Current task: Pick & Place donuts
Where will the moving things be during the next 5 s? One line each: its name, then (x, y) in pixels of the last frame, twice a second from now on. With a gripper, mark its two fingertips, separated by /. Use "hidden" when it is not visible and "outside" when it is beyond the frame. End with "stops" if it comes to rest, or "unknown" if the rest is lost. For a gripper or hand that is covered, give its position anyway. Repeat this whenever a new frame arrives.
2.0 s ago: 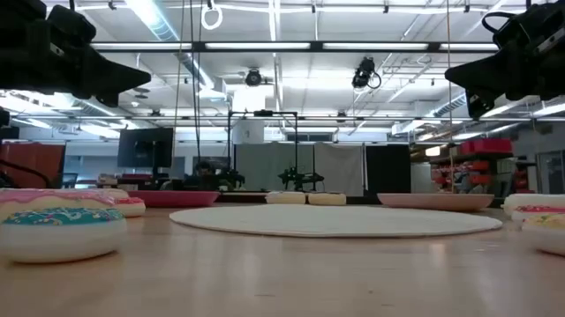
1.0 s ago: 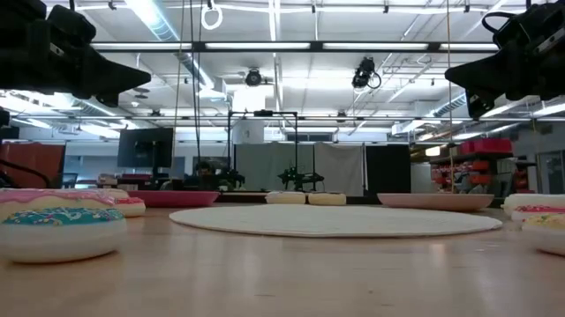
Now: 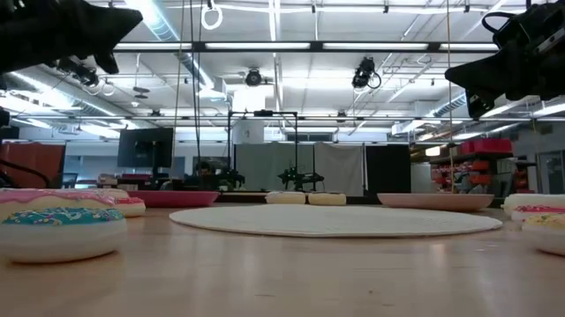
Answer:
light pink frosted donut: (99, 198) (99, 198) (99, 198) (98, 198) (107, 189) (157, 151) (182, 166) (182, 180) (180, 187) stops
robot's left gripper: (142, 16)/(142, 16) (177, 95)/(178, 93) (106, 150)/(118, 145) (80, 200)/(101, 198) (78, 204)/(88, 203) (166, 142)/(168, 142) (180, 164)/(182, 164) (178, 181)/(180, 181) (165, 173)/(178, 176) (217, 126)/(228, 125) (257, 123)/(266, 122)

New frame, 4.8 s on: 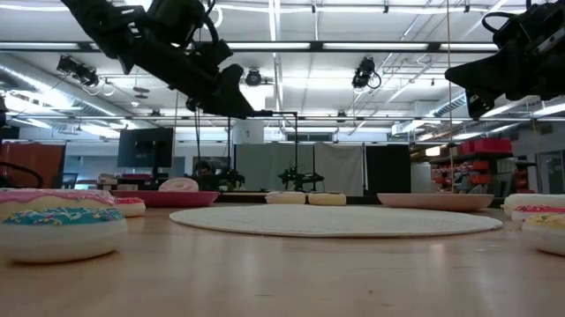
small red sprinkled donut: (540, 217) (540, 217) (540, 217) (540, 217) (527, 206) (511, 192) (451, 178) (413, 179) (409, 189) (409, 177) (407, 179)
robot's left gripper: (248, 116)/(258, 115) (277, 133)/(286, 132) (288, 135)/(296, 134) (287, 136)/(295, 135) (286, 138)/(294, 137) (287, 143)/(294, 143) (279, 160)/(286, 162) stops
robot's right gripper: (448, 74)/(447, 76) (448, 64)/(446, 65) (463, 93)/(458, 98) (514, 151)/(488, 164) (560, 208)/(523, 210) (536, 222)/(522, 221) (424, 171)/(424, 170) (410, 178)/(410, 177) (407, 193)/(409, 191) (413, 173)/(421, 165) (410, 189)/(415, 183)

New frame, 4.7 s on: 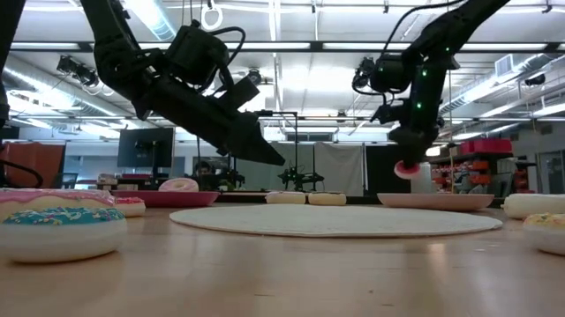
small red sprinkled donut: (407, 169) (407, 186) (400, 184) (395, 182) (394, 167) (392, 178) hidden hidden hidden (437, 190) (391, 165)
robot's left gripper: (278, 162)/(285, 164) (279, 162)/(285, 164) (311, 130)/(317, 130) (373, 141)/(373, 141) (391, 154)/(391, 154) (387, 151)/(387, 151) (388, 161)/(388, 161) (375, 155)/(375, 155) (365, 167)/(365, 167) (366, 167)/(366, 167) (372, 158)/(374, 158)
robot's right gripper: (408, 171)/(416, 164) (408, 188)/(413, 180) (398, 184)/(403, 177) (395, 183)/(398, 180) (393, 170)/(395, 169) (390, 159)/(393, 160) (404, 178)/(408, 176) (423, 178)/(427, 179) (436, 206)/(438, 205) (431, 192)/(431, 192) (371, 150)/(371, 150)

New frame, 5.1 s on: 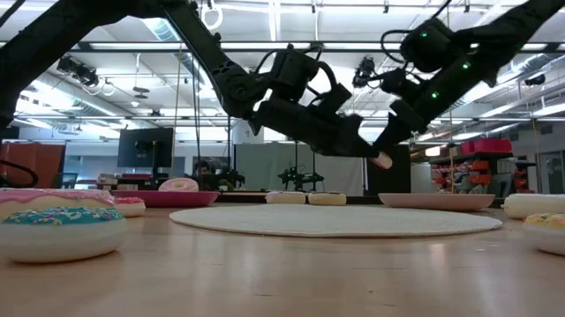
small red sprinkled donut: (380, 158) (376, 152) (375, 149) (378, 148) (384, 149) (403, 160) (408, 173) (397, 182) (387, 192) hidden hidden
pale pink plate: (437, 202) (437, 202) (437, 202) (437, 202) (437, 202) (437, 202) (432, 201) (423, 201) (415, 201) stops
robot's left gripper: (374, 153)/(378, 153) (363, 147)/(377, 141) (373, 147)/(374, 147) (377, 146)/(378, 146) (379, 146)/(380, 146) (357, 149)/(367, 152) (369, 149)/(378, 152) (370, 149)/(379, 153) (370, 151)/(378, 155) stops
robot's right gripper: (372, 149)/(372, 149) (370, 137)/(370, 137) (369, 135)/(369, 135) (393, 148)/(394, 145) (387, 144)/(387, 144) (427, 149)/(427, 149) (415, 182)/(415, 182) (411, 189)/(411, 189) (400, 202)/(402, 198) (393, 187)/(397, 180) (439, 165)/(441, 166)

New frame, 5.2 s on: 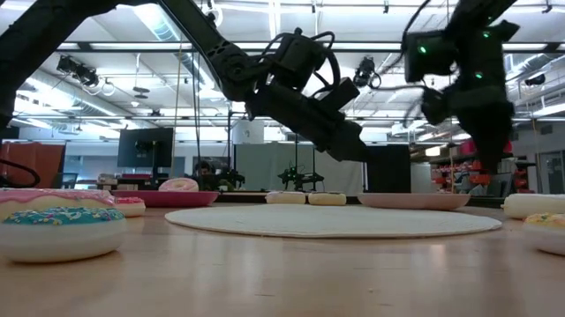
white frosted donut: (540, 206) (536, 205) (506, 194) (394, 154) (375, 152) (373, 151) (369, 152) (331, 159) (216, 155) (154, 176) (137, 183)
robot's left gripper: (371, 154)/(378, 159) (372, 154)/(379, 159) (366, 155)/(373, 159) (341, 141)/(351, 136) (353, 144)/(362, 131) (348, 148)/(357, 137) (357, 140)/(360, 137) (327, 144)/(328, 144) (199, 135)/(200, 135) (147, 162)/(147, 163) (134, 171)/(139, 172)
robot's right gripper: (492, 172)/(495, 173) (539, 204)/(536, 203) (505, 191)/(505, 191) (391, 142)/(391, 142) (379, 142)/(379, 142) (379, 142)/(379, 142) (377, 140)/(378, 140) (378, 143)/(383, 142) (370, 142)/(378, 137) (367, 140)/(373, 135) (367, 140)/(373, 135)

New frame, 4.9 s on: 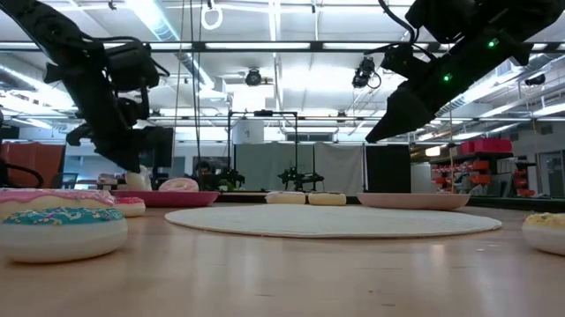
small red sprinkled donut: (124, 207) (124, 207) (124, 207) (124, 207) (124, 207) (116, 208) (132, 205) (244, 139) (284, 132) (308, 139) (331, 150)
robot's left gripper: (136, 171)/(137, 171) (121, 169)/(136, 173) (130, 151)/(143, 155) (195, 134)/(197, 133) (133, 188)/(141, 185) (117, 203)/(118, 203) (137, 197)/(137, 197) (249, 124)/(249, 124) (285, 121)/(285, 121) (301, 122)/(301, 122) (281, 159)/(290, 164)
robot's right gripper: (367, 140)/(373, 135) (367, 141)/(373, 136) (370, 144)/(375, 138) (378, 152)/(373, 149) (374, 148)/(369, 144) (375, 148)/(369, 144) (376, 149)/(370, 145) (334, 121)/(329, 126) (305, 119)/(308, 129) (304, 133)/(306, 136) (362, 158)/(362, 158)

